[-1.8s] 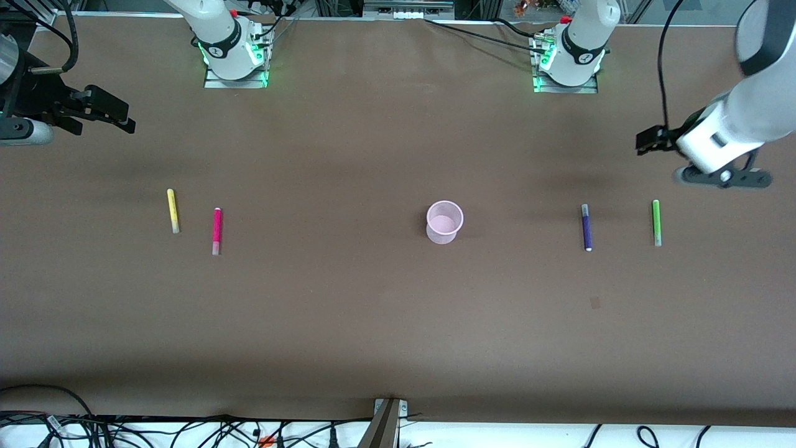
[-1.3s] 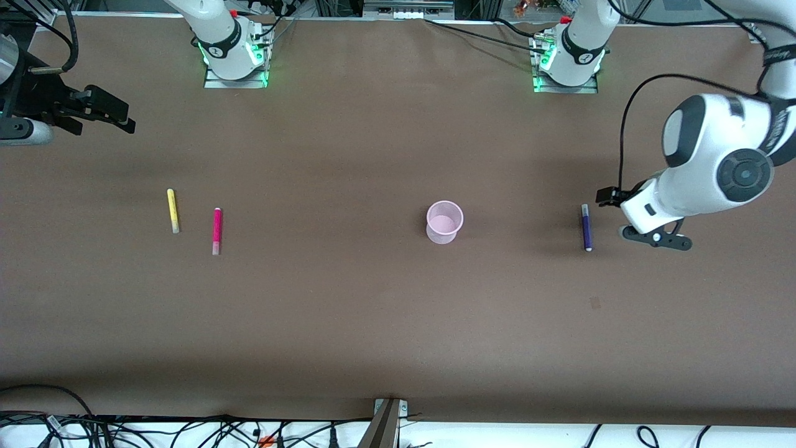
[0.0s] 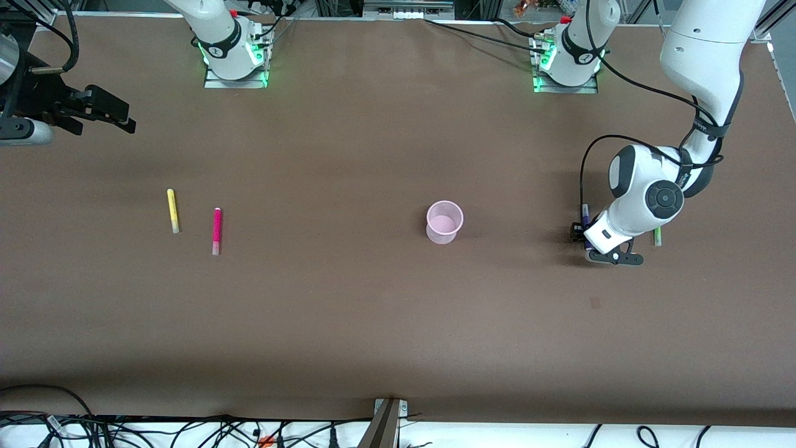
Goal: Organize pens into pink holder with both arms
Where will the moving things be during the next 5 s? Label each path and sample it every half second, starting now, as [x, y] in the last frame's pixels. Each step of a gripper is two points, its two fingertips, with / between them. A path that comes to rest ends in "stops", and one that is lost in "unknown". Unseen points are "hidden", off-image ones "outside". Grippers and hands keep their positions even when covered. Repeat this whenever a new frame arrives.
purple pen: [586, 228] [586, 228] [587, 228] [576, 230] [540, 229] [495, 227] [449, 226] [441, 224] stops
robot's left gripper: [575, 238]/[595, 240] [581, 239]/[589, 240] [583, 240]/[589, 241] [579, 241]/[585, 243] [507, 233]/[512, 238] [447, 215]/[449, 221] [442, 226]/[443, 233] [429, 213]/[432, 236] [451, 174]/[463, 211] [522, 171]/[551, 201] [614, 179]/[659, 205]
robot's right gripper: [83, 130]/[131, 129] [83, 130]/[131, 128] [83, 130]/[131, 128] [83, 130]/[131, 128] [99, 150]/[146, 150] [151, 210]/[190, 208] [192, 219]/[225, 218] [198, 216]/[228, 215] [206, 218]/[227, 217] [214, 218]/[220, 217] [220, 210]/[225, 210]

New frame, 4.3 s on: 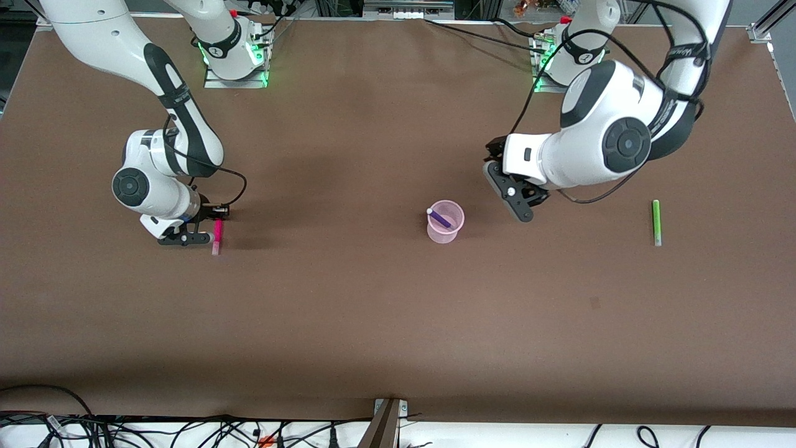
pink pen: [216, 231] [218, 229] [234, 221] [292, 207] [363, 201] [428, 197] [454, 199] [452, 207] [450, 215] stops
robot's left gripper: [490, 160]/[512, 193] [571, 180]/[609, 208] [650, 179]/[702, 198] [695, 164]/[748, 167] [688, 160]/[740, 167] stops
robot's right gripper: [213, 217]/[222, 217] [215, 216]/[220, 216] [230, 203]/[235, 204] [291, 188]/[295, 191] [371, 182]/[373, 187] [443, 182]/[444, 188] [473, 187]/[472, 193] [471, 190]/[471, 196] [465, 197]/[465, 204] [456, 197]/[456, 224] [389, 197]/[405, 218]

